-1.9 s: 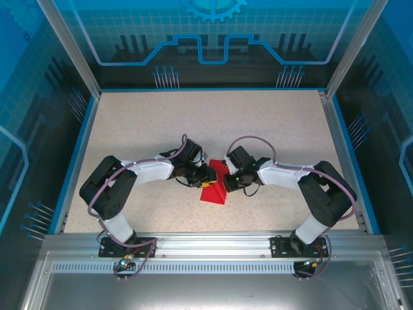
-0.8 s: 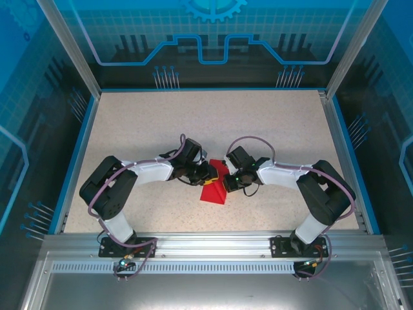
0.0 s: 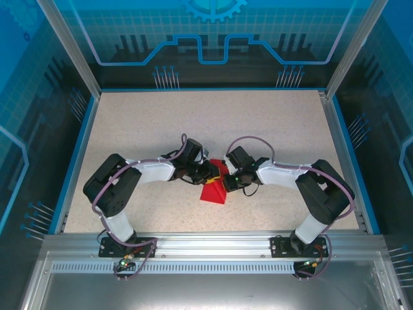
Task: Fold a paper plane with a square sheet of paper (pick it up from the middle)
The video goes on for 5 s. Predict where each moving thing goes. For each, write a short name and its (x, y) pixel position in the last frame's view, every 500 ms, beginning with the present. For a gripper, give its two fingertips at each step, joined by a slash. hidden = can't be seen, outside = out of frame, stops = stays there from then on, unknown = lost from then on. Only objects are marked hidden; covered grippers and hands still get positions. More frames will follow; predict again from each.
robot's right gripper: (226, 185)/(226, 185) (226, 185)/(226, 185) (224, 184)/(228, 183) (220, 191)/(221, 191) (218, 194)/(219, 194) (220, 198)/(221, 198) (221, 199)/(222, 200) (222, 202)/(223, 202) (224, 203)/(224, 203) (228, 206)/(229, 206) (219, 195)/(221, 195)

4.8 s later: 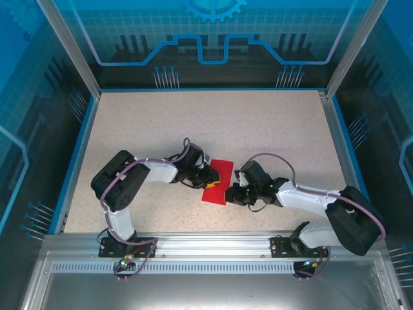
robot's left gripper: (216, 184)/(219, 182) (216, 184)/(220, 182) (218, 178)/(221, 176) (220, 186)/(220, 186) (218, 186)/(218, 186) (217, 186)/(218, 186) (217, 185)/(217, 185) (215, 183)/(215, 183) (212, 180)/(212, 180) (207, 176)/(208, 175) (209, 171)/(210, 171)

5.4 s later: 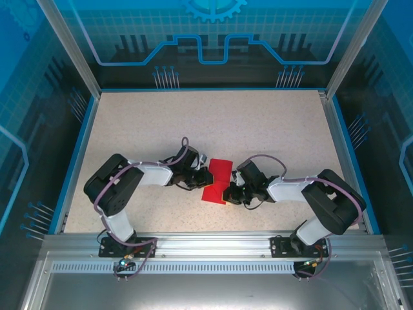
robot's right gripper: (223, 199)/(223, 199) (219, 190)/(220, 191) (216, 191)/(216, 191) (215, 189)/(215, 189) (215, 190)/(216, 191) (218, 193)/(218, 193) (222, 197)/(222, 197) (225, 201)/(226, 201) (228, 201)/(229, 202) (217, 188)/(218, 188) (215, 187)/(216, 187)

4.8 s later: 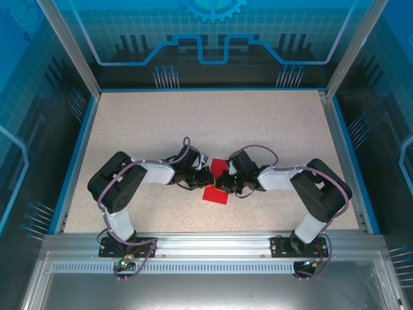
robot's right gripper: (215, 187)/(216, 187) (216, 187)/(216, 188) (217, 191)/(218, 191) (220, 196)/(221, 196) (223, 201)/(224, 201) (224, 203)/(225, 203) (231, 190)/(236, 193) (224, 186)/(230, 189) (224, 186)/(229, 189) (223, 185)/(229, 188) (225, 181)/(232, 185)

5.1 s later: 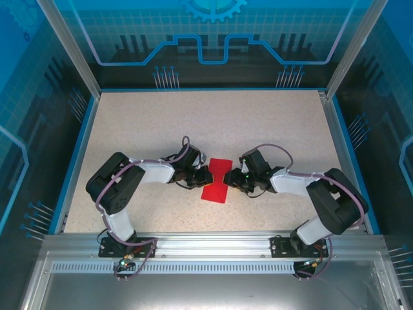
red folded paper: (217, 180) (217, 180) (216, 180) (217, 177) (227, 167) (243, 166) (228, 172) (223, 174) (222, 174) (223, 174) (226, 175)
robot's left gripper: (211, 183)/(212, 182) (211, 183)/(212, 182) (211, 183)/(212, 182) (211, 176)/(213, 176) (191, 167)/(193, 166) (171, 168)/(178, 165) (161, 172)/(170, 168) (176, 176)/(185, 172) (184, 173)/(192, 169) stops
robot's right gripper: (225, 181)/(232, 185) (221, 180)/(228, 184) (222, 183)/(227, 186) (222, 184)/(223, 185) (232, 167)/(233, 167) (249, 169)/(249, 169) (209, 180)/(216, 177) (220, 173)/(224, 174) (215, 178)/(219, 180) (214, 177)/(218, 179) (216, 175)/(222, 178)

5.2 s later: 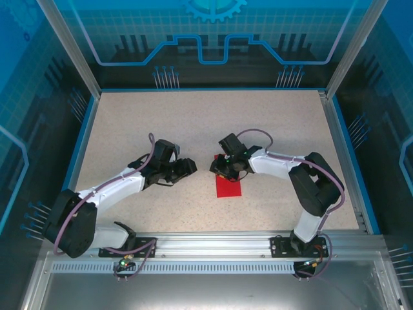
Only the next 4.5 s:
robot's left gripper: (186, 174)/(195, 169) (196, 170)/(202, 166) (216, 166)/(221, 164) (220, 171)/(224, 169) (219, 173)/(223, 171) (219, 172)/(223, 171) (219, 173)/(223, 171) (219, 172)/(223, 171) (219, 173)/(223, 171) (215, 173)/(223, 172)
robot's right gripper: (213, 171)/(218, 174) (228, 174)/(234, 178) (233, 180)/(240, 184) (237, 178)/(246, 182) (235, 181)/(244, 185) (233, 180)/(242, 184) (231, 181)/(238, 184) (230, 176)/(237, 180) (231, 173)/(234, 175) (232, 175)/(233, 175)

